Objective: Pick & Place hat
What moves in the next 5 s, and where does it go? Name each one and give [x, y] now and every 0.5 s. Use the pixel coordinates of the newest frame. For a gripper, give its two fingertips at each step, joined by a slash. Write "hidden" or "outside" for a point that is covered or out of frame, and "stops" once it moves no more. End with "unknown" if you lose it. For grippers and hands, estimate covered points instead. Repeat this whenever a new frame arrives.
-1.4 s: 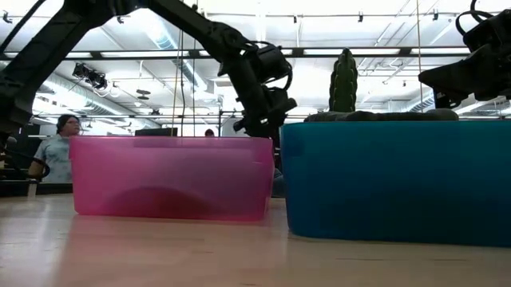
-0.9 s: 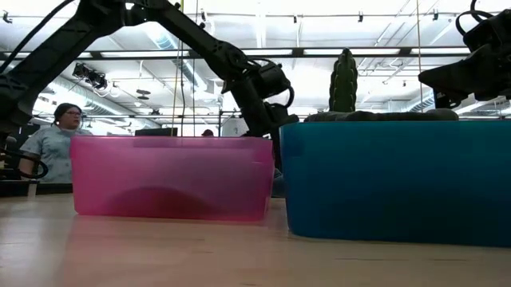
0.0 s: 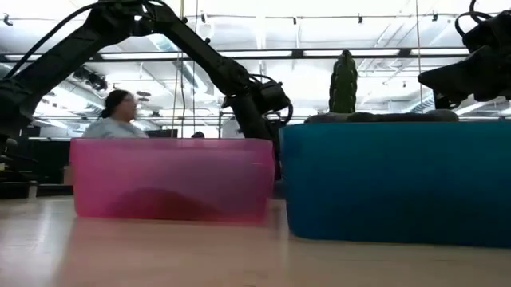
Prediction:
blue-grey baseball cap: [277, 183] [258, 147] [238, 111] [226, 104] [218, 116] [209, 129] [207, 139] [208, 148] [210, 156] [210, 152] [210, 140]
translucent pink plastic bin: [172, 179] [172, 179] [172, 179] [172, 179] [172, 179] [172, 179] [173, 179] [175, 179] [177, 179] [170, 179] [141, 178]
robot's left gripper: [280, 178]/[281, 178] [274, 143]/[274, 143] [237, 93]/[237, 93] [221, 72]/[220, 72] [201, 68]/[201, 68] [183, 124]/[183, 124] [193, 120]/[191, 120] [186, 154]/[179, 154] [194, 152]/[176, 148] [214, 141]/[207, 127] [220, 88]/[203, 61]

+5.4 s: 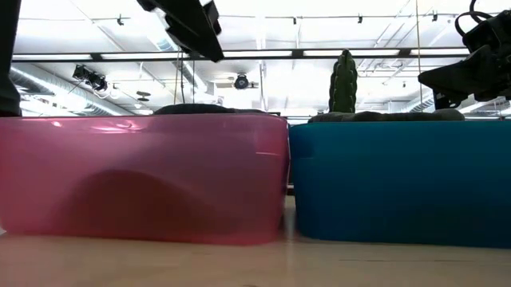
robot's left gripper: [221, 59]/[208, 35] [217, 44]/[202, 21] [170, 17]/outside [133, 43]/[109, 19] [126, 68]/[104, 49] [138, 68]/[120, 51] [146, 75]/[129, 58] [145, 84]/[129, 71] [145, 79]/[129, 66] stops

